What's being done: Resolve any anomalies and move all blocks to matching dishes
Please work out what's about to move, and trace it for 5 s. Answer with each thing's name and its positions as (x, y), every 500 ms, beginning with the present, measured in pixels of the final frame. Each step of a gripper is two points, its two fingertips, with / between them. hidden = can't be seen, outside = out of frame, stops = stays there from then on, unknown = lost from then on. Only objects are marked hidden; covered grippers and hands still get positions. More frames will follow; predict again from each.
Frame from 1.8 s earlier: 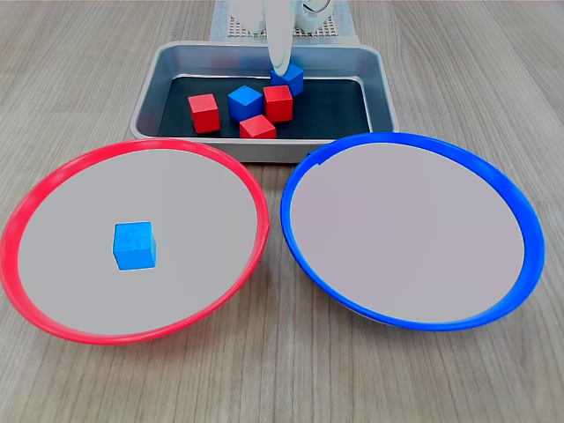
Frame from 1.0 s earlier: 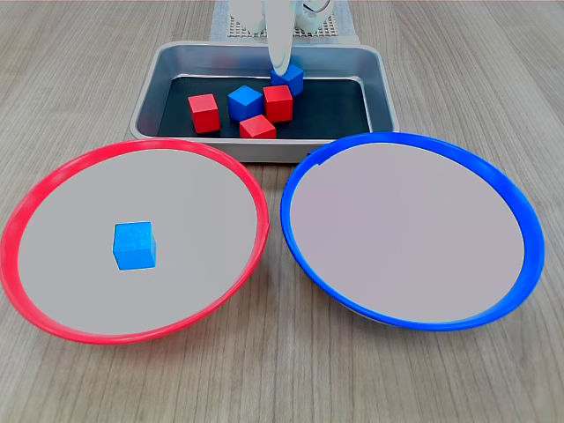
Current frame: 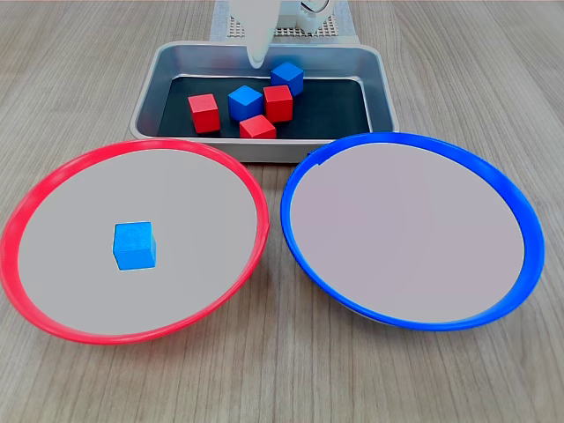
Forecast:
red cube: (257, 132) (257, 132) (256, 132) (210, 156) (173, 196) (174, 258) stops
blue cube: (134, 246) (134, 246) (134, 246) (134, 246) (134, 246) (133, 246) (133, 246) (128, 237) (193, 197) (337, 182) (393, 223)
white robot gripper: (256, 68)/(257, 63) (256, 138)/(231, 120) (272, 141)/(248, 126) (217, 170)/(208, 149) (175, 208)/(178, 175) (146, 245)/(153, 199) (111, 252)/(122, 209) (132, 263)/(135, 222) (205, 223)/(197, 191) (362, 198)/(328, 164) (368, 176)/(326, 142)

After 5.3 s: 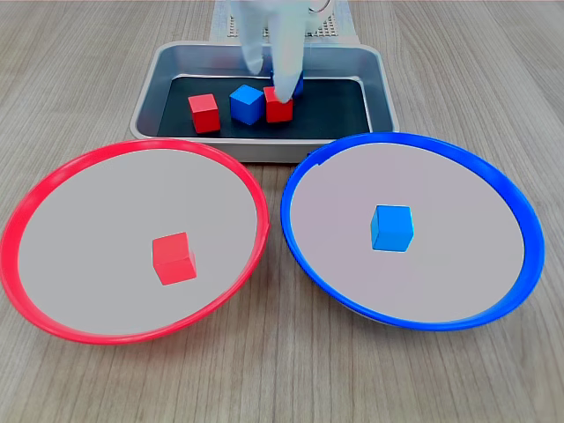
red cube: (278, 103) (278, 103) (280, 92) (198, 154) (140, 230) (137, 279) (137, 279) (137, 279) (137, 279) (135, 281) (133, 284)
red cube: (204, 114) (204, 114) (204, 114) (204, 114) (204, 114) (204, 114) (204, 114) (202, 112) (175, 135) (160, 174) (149, 216)
white robot gripper: (283, 101)/(255, 73) (284, 117)/(257, 86) (283, 106)/(267, 80) (191, 170)/(193, 145) (152, 172)/(153, 145) (190, 97)/(172, 69) (214, 122)/(191, 94) (206, 130)/(189, 105) (169, 158)/(168, 130) (192, 140)/(185, 112) (228, 110)/(211, 83)

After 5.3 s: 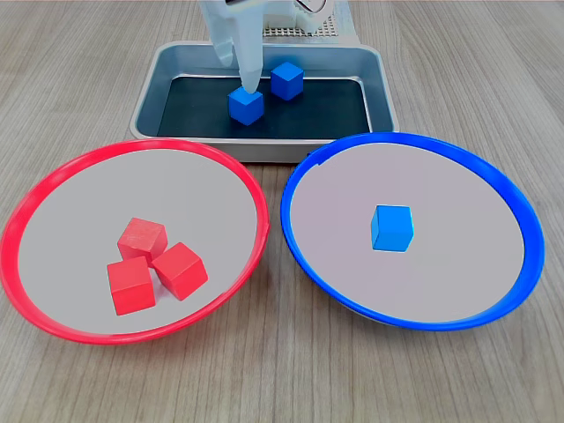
blue cube: (246, 105) (290, 117) (335, 129) (387, 185) (425, 252) (426, 240) (426, 240) (426, 240) (426, 240) (426, 239) (427, 234)
blue cube: (286, 81) (286, 81) (286, 81) (286, 81) (286, 81) (286, 81) (285, 80) (296, 83) (353, 139) (385, 242) (402, 261)
white robot gripper: (250, 93)/(227, 65) (296, 116)/(271, 90) (342, 139)/(316, 115) (380, 188)/(344, 151) (350, 176)/(314, 136) (288, 84)/(267, 66) (295, 90)/(265, 72) (303, 95)/(280, 80) (356, 150)/(332, 125) (372, 224)/(348, 175) (283, 89)/(280, 74)

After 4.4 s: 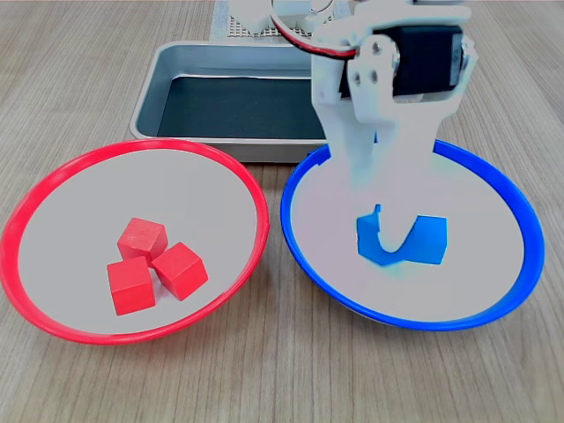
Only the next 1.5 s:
blue cube: (382, 239) (398, 257) (402, 261) (402, 261)
white robot gripper: (389, 251)/(361, 196) (301, 116)/(294, 94) (280, 66)/(280, 59) (272, 71)/(272, 66)

